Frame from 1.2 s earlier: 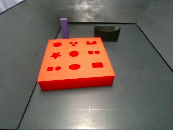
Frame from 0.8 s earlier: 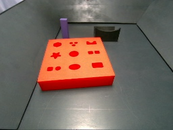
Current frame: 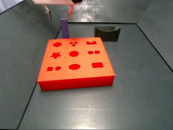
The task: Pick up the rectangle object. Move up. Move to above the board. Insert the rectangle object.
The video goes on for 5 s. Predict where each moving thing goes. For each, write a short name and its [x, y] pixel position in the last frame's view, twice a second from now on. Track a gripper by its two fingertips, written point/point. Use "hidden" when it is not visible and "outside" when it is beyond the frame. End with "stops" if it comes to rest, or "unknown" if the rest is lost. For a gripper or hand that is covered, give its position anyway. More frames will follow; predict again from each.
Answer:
purple rectangular block: [65, 29] [65, 29] [63, 29] [62, 29] [61, 28] [60, 20] [52, 10] [48, 4] hidden hidden hidden
gripper: [69, 19]/[52, 20] [72, 27]/[56, 26] [68, 27]/[60, 27] [66, 27]/[59, 27] [66, 26]/[59, 26] [65, 17]/[57, 17] [57, 8]/[49, 8] outside outside outside outside

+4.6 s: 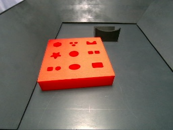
purple rectangular block: hidden hidden hidden hidden hidden hidden hidden hidden hidden [90, 5] [102, 20]
gripper: outside outside outside outside outside outside outside outside outside outside [110, 21]/[97, 22]

